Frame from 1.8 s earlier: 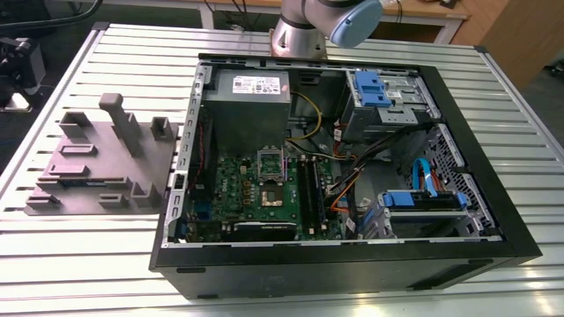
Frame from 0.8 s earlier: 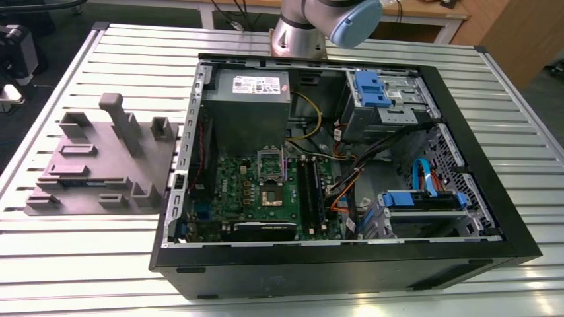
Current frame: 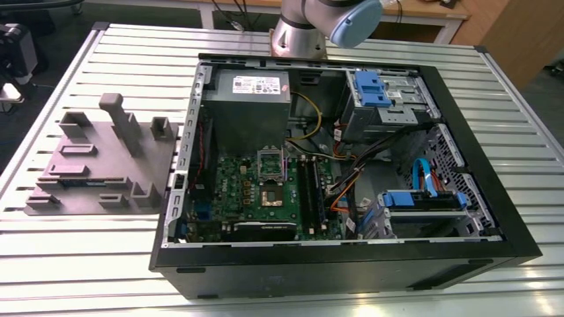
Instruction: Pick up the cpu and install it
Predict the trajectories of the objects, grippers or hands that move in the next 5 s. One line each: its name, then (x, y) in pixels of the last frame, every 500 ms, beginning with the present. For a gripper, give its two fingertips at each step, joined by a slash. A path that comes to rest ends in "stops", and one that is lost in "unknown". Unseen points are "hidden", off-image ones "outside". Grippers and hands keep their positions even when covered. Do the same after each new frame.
silver square CPU: (8, 93) (8, 93) (7, 92) (7, 91) (6, 90) (6, 90) (5, 89) (4, 88) (3, 86) stops
gripper: (36, 103)/(9, 103) (36, 103)/(8, 103) (35, 102)/(8, 102) (35, 101)/(7, 101) (34, 101)/(7, 101) (34, 100)/(6, 100) (34, 100)/(6, 100) (33, 99)/(5, 99) (32, 98)/(3, 97) (30, 96)/(2, 96) (29, 94)/(0, 94)

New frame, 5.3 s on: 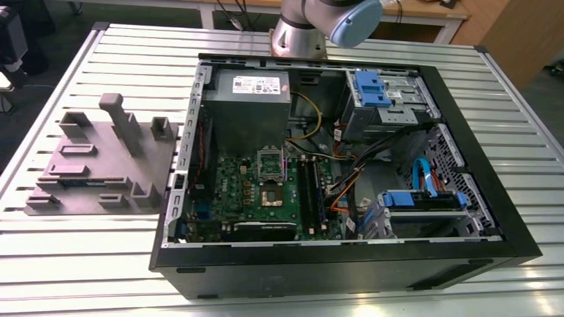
silver square CPU: (0, 81) (0, 79) (0, 77) (0, 76) hidden hidden hidden hidden hidden hidden (0, 64)
gripper: (28, 93)/outside (26, 91)/outside (24, 89)/outside (21, 85)/outside (14, 77)/outside (11, 74)/outside (12, 74)/outside (12, 74)/outside (14, 74)/outside (16, 74)/outside (22, 74)/outside

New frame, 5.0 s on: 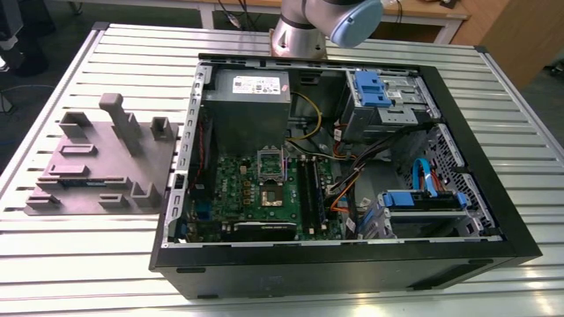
gripper: (22, 74)/outside (26, 74)/outside (26, 74)/outside (27, 74)/outside (28, 74)/outside (30, 74)/outside (31, 74)/(0, 73) stops

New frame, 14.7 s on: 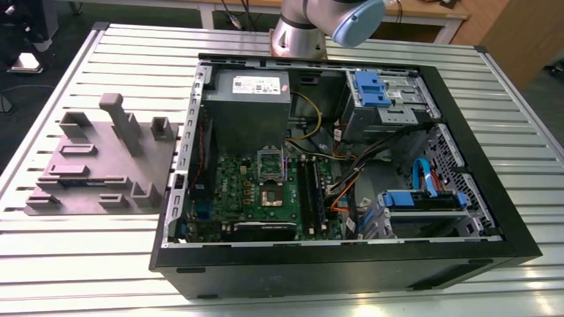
silver square CPU: (26, 62) (28, 62) (29, 62) (30, 62) (32, 63) (33, 63) (34, 63) (35, 63) stops
gripper: (53, 74)/(23, 74) (54, 74)/(24, 74) (56, 74)/(26, 74) (57, 74)/(27, 74) (58, 74)/(28, 74) (59, 74)/(29, 74) (60, 74)/(30, 74) (62, 74)/(32, 74) (63, 74)/(33, 74) stops

